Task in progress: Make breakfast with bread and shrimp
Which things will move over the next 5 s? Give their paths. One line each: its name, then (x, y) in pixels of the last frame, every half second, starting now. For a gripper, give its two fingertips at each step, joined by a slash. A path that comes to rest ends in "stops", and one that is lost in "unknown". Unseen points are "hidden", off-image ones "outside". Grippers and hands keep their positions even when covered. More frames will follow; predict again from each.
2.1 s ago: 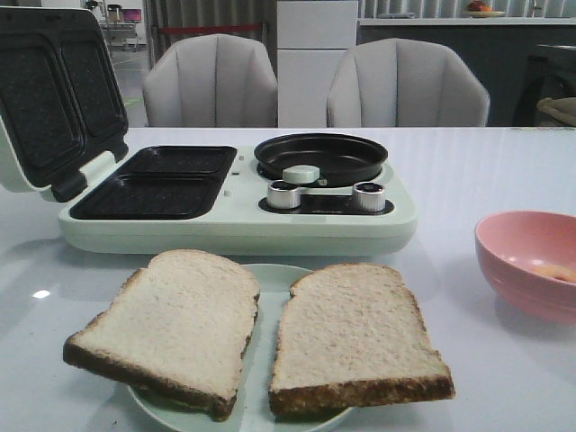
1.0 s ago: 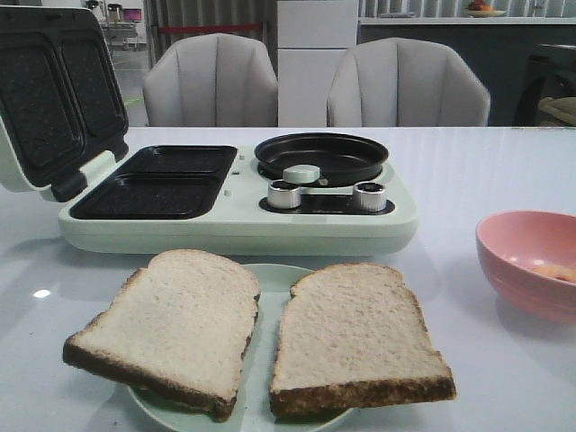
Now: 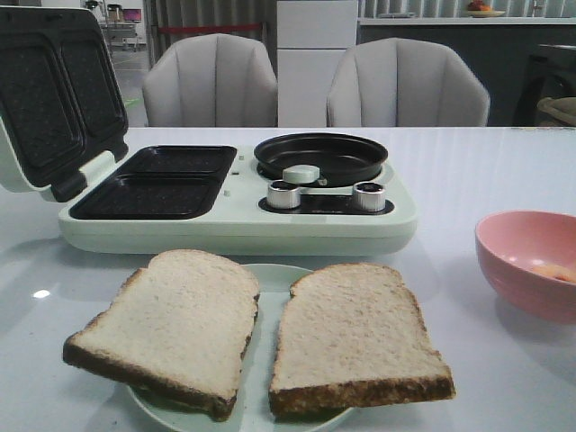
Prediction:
pale bread slice: (167, 331) (167, 331) (167, 331) (167, 331) (169, 320) (170, 308) (174, 261) (180, 207) (186, 152) (189, 116) (184, 137)
robot's left gripper: outside outside outside (15, 313)/outside (130, 311)/(99, 397) (121, 329)/(105, 369) (92, 211)/(88, 243) (58, 44)/(61, 73) (132, 84)/(133, 101) (156, 111)/(157, 125) (152, 128)/(154, 154)

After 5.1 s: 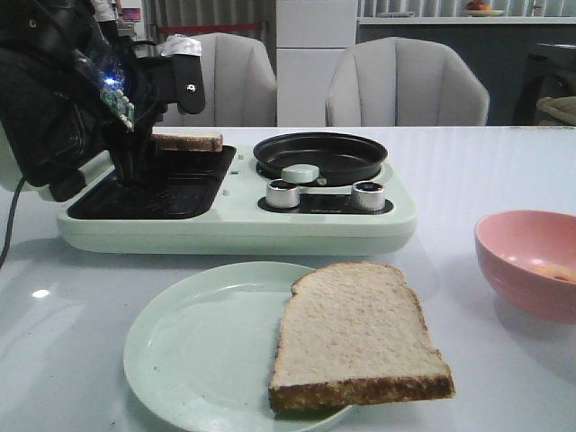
darker bread slice: (358, 339) (358, 339) (358, 339) (358, 339) (358, 339) (358, 339) (358, 339) (358, 339) (359, 337) (346, 315) (264, 250)
robot's left gripper: (154, 124)/(156, 157) (158, 97)/(161, 137) (109, 45)/(117, 101) outside outside stops
robot's right gripper: outside outside outside outside outside outside (534, 220)/outside (395, 336)/(456, 381) (373, 345)/(418, 376) (378, 287)/(402, 305) outside/(322, 22)

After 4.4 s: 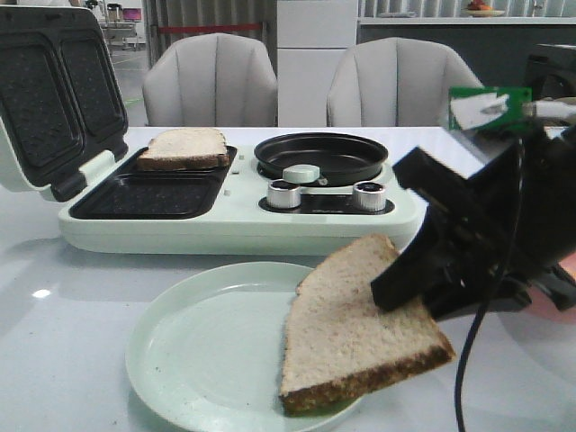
darker bread slice: (362, 327) (279, 262) (196, 197) (133, 150) (143, 167) (150, 181) stops
robot's right gripper: (378, 321)/(403, 339) (333, 18)/(353, 47) (177, 51)/(197, 70) (140, 134)/(163, 153) (148, 137)/(188, 162) (240, 20)/(279, 32) outside outside outside stops

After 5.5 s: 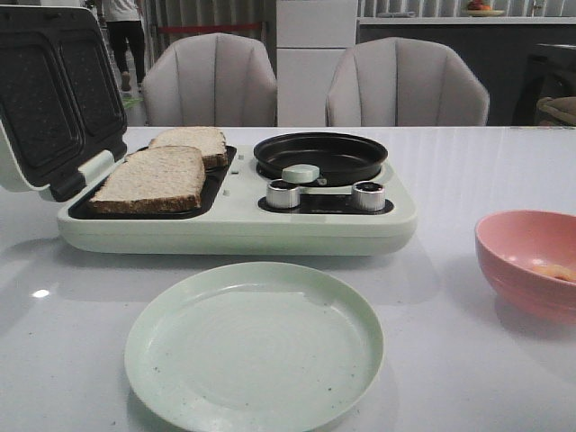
mint sandwich maker lid: (56, 101) (67, 99) (129, 142) (153, 160) stops
pink bowl: (543, 266) (543, 266) (543, 266) (543, 266) (543, 266) (543, 266) (543, 266) (543, 266) (538, 262) (477, 178) (400, 72)
orange shrimp pieces: (556, 274) (556, 274) (556, 274) (556, 274) (556, 274) (556, 274) (556, 274) (556, 274) (549, 269) (485, 197) (406, 104)
robot's left gripper: outside outside/(0, 54) (86, 34)/(95, 28) outside outside stops
robot's right gripper: outside outside outside outside outside outside outside outside outside (574, 159)/outside (448, 9)/outside

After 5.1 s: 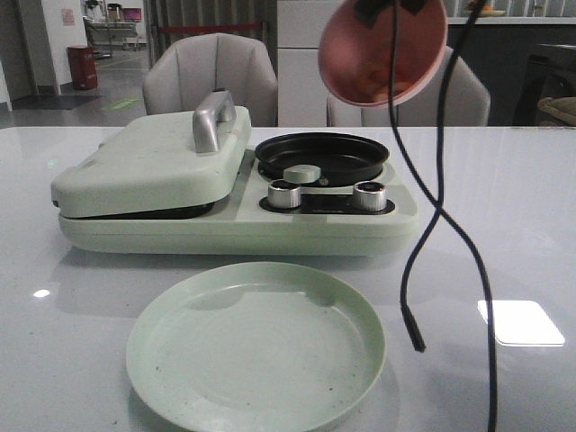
pink bowl: (383, 47) (351, 62) (350, 17) (345, 4) (407, 50) (525, 120) (553, 223) (551, 256) stops
orange shrimp pieces: (388, 83) (358, 100) (329, 149) (316, 164) stops
robot's right gripper: (421, 12)/outside (362, 17)/outside outside outside (436, 1)/outside outside outside outside outside outside outside

